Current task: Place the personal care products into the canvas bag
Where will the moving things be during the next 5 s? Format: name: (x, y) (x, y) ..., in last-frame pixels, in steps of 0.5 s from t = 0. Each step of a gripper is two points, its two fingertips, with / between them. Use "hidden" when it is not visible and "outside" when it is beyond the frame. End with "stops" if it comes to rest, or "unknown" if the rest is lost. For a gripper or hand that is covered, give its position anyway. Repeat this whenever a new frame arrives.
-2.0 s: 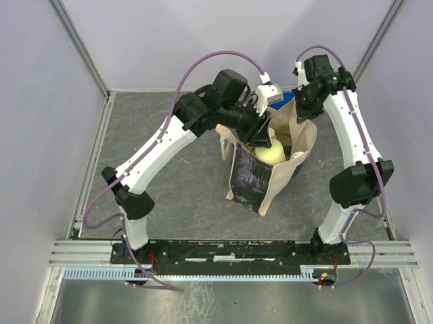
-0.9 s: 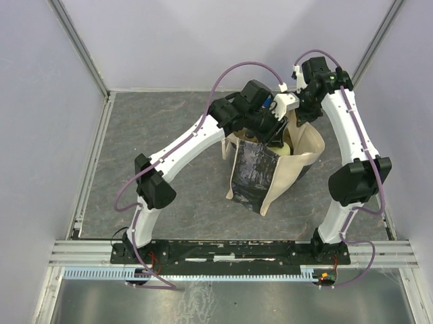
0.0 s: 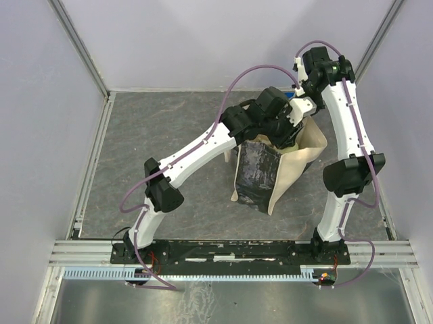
pale yellow bottle: (285, 150) hidden (274, 155) hidden hidden hidden (248, 153) hidden hidden hidden hidden
beige canvas bag: (271, 151) (270, 150) (270, 150) (270, 149) (270, 149) (271, 147) (267, 142) (262, 142) stops
robot's left gripper: (289, 139)/(294, 146) (281, 136)/(294, 155) (253, 115)/(271, 132) (203, 119)/(225, 126) (219, 135)/(224, 136) (226, 128)/(226, 128) (227, 119)/(228, 120) (215, 92)/(237, 95) (190, 92)/(216, 93) (181, 93)/(208, 93) (179, 92)/(206, 93)
robot's right gripper: (301, 118)/(301, 118) (302, 118)/(302, 118) (304, 117)/(304, 117) (305, 116)/(305, 116) (305, 116)/(305, 116) (305, 113)/(305, 113) (291, 111)/(291, 111) (280, 103)/(302, 101) (315, 94)/(341, 95) (327, 101)/(353, 106) (327, 102)/(353, 106)

